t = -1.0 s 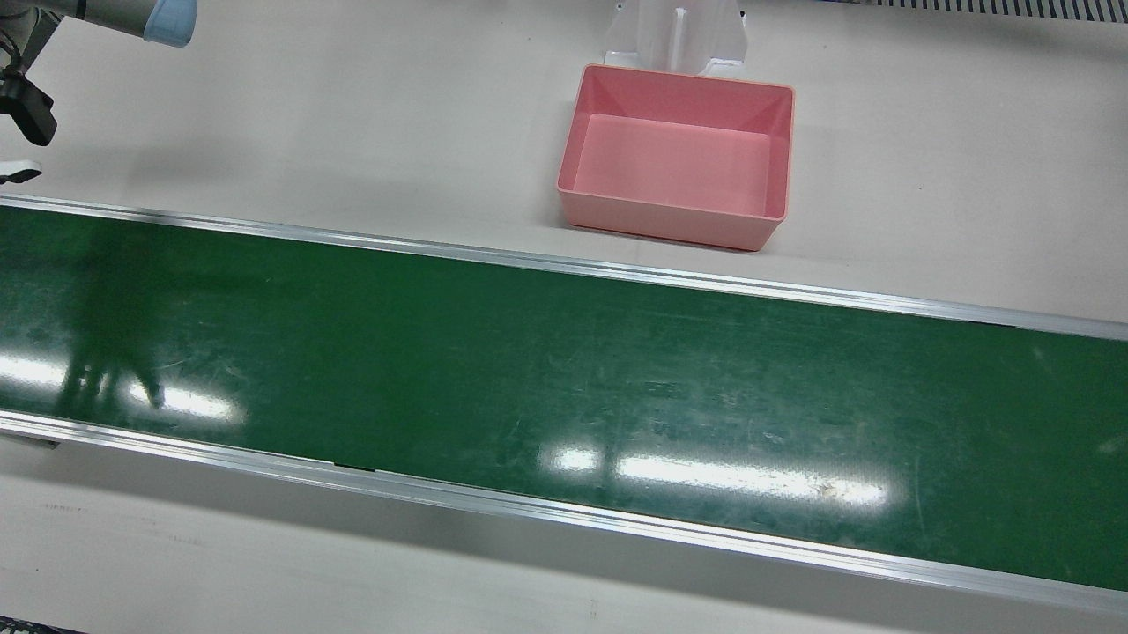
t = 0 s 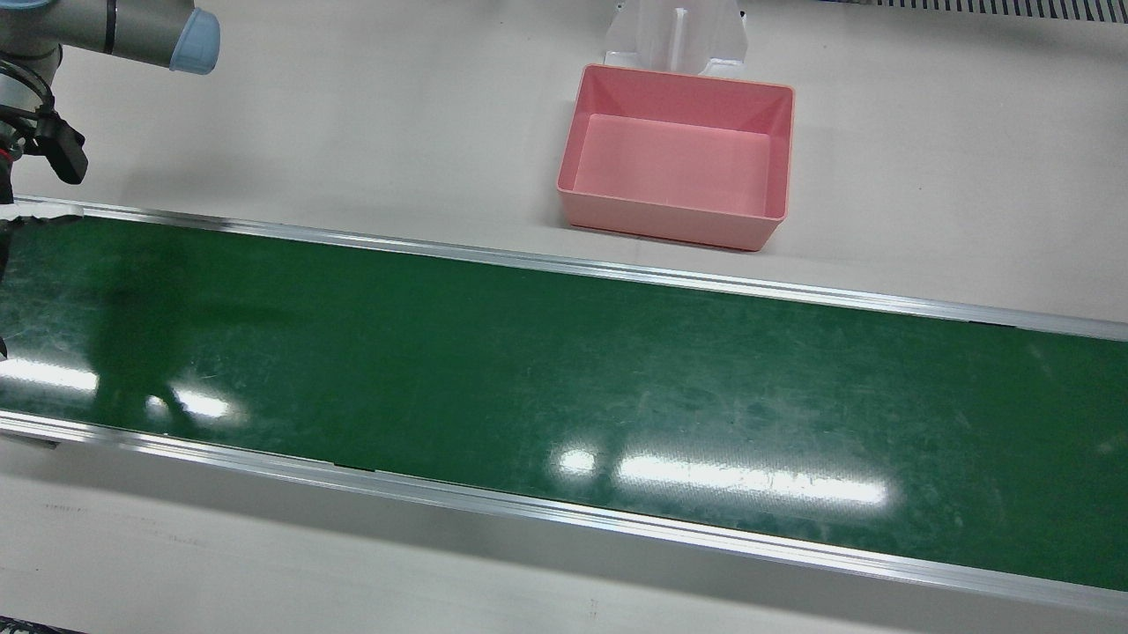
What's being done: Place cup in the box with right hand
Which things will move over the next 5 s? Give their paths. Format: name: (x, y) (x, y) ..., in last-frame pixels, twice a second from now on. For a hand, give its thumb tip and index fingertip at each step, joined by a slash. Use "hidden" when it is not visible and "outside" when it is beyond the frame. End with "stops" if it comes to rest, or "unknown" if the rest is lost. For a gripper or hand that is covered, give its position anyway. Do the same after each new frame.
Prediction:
light blue plastic cup: hidden hidden (1097, 426) (973, 408) (848, 390) (722, 372) (596, 355) (481, 340) (367, 325) (260, 311) (170, 298)
five-fingered robot hand: (81, 217)/(3, 356) (89, 212)/(8, 359) (97, 208)/(13, 363) (102, 213)/(23, 363) (107, 218)/(33, 363) (109, 219)/(36, 363) (111, 220)/(39, 363) (118, 217)/(51, 359) (125, 214)/(64, 356) (137, 213)/(79, 356) (144, 239)/(94, 347)

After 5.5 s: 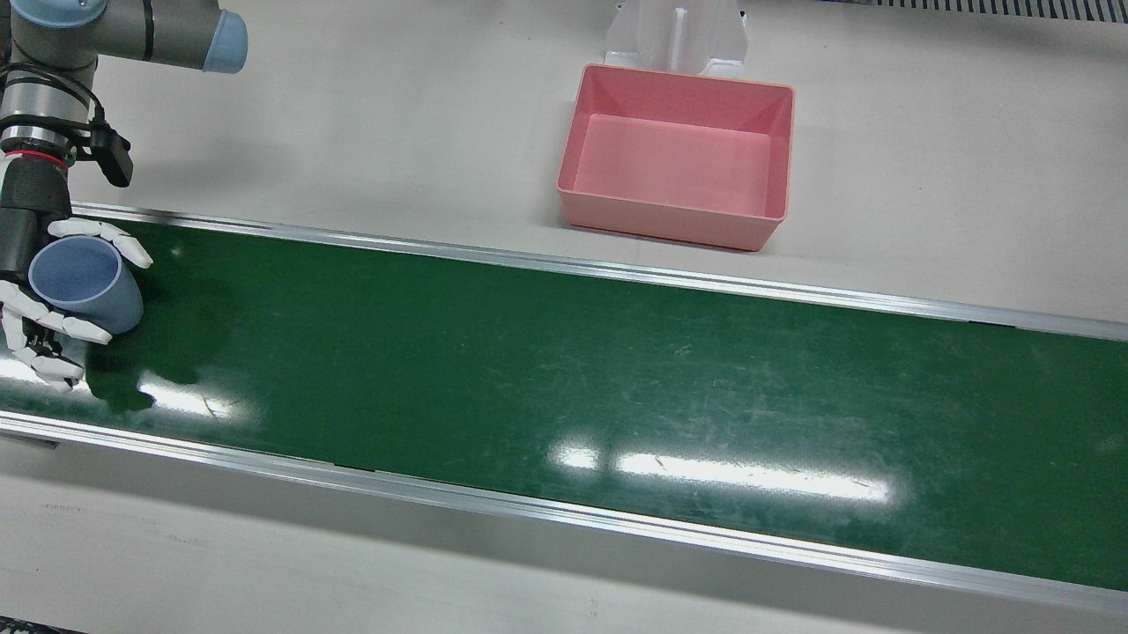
light blue plastic cup: (85, 285) (62, 256) (189, 191) (329, 129) (547, 81) (605, 121) (652, 151) (691, 151) (729, 151) (747, 150) (748, 150)
five-fingered robot hand: (150, 264)/(109, 338) (127, 245)/(90, 319) (250, 177)/(234, 242) (383, 109)/(390, 166) (580, 47)/(612, 95) (607, 20)/(690, 77) (580, 23)/(691, 86) (437, 98)/(519, 153) (294, 172)/(348, 221) (80, 249)/(118, 294) (27, 250)/(11, 323)

